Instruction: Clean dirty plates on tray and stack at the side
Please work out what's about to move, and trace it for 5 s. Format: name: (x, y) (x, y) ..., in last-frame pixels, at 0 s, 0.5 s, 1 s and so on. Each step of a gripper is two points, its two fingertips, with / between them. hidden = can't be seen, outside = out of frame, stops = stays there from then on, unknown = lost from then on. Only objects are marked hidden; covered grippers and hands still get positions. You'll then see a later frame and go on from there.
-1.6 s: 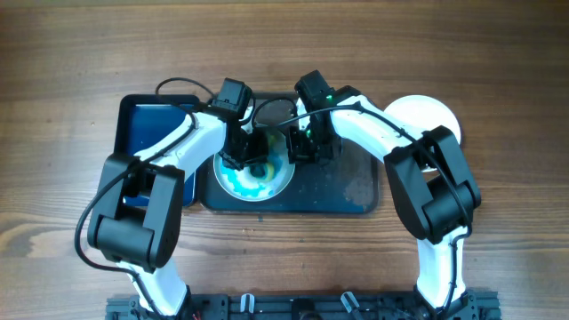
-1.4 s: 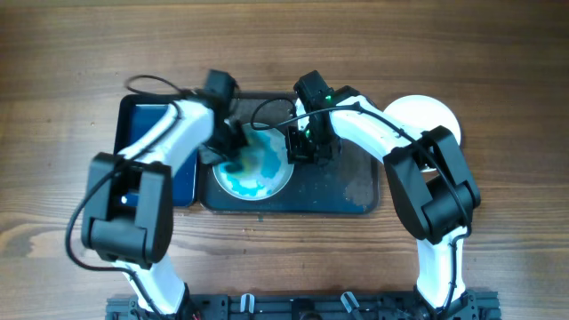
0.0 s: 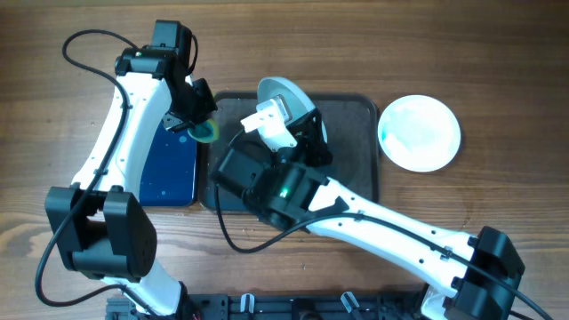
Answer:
white plate with blue smears: (293, 120) (310, 120) (424, 120) (419, 132) stops
green and yellow sponge: (204, 131) (204, 131) (205, 131) (203, 138) (176, 156) (160, 168) stops
robot's left gripper: (202, 118)/(202, 118) (202, 119)/(203, 119) (204, 119)/(204, 119) (202, 126)/(202, 126) (136, 145)/(137, 144) (130, 160)/(174, 152) (137, 146)/(183, 138) stops
robot's right gripper: (317, 111)/(317, 111) (354, 117)/(354, 117) (466, 133)/(466, 133) (446, 135)/(462, 144) (409, 116)/(430, 121) (399, 113)/(432, 118) (423, 134)/(481, 126) (437, 149)/(495, 154) (414, 150)/(462, 149) (400, 165)/(444, 161) (400, 165)/(444, 161)

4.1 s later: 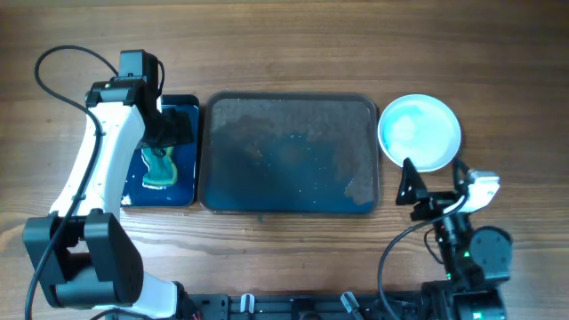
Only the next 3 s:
robot's left gripper: (138, 146)/(183, 138) (138, 146)/(183, 138) (138, 146)/(183, 138) (140, 138)/(184, 129) (132, 138)/(181, 133) (142, 166)/(190, 166) (148, 170)/(195, 170)

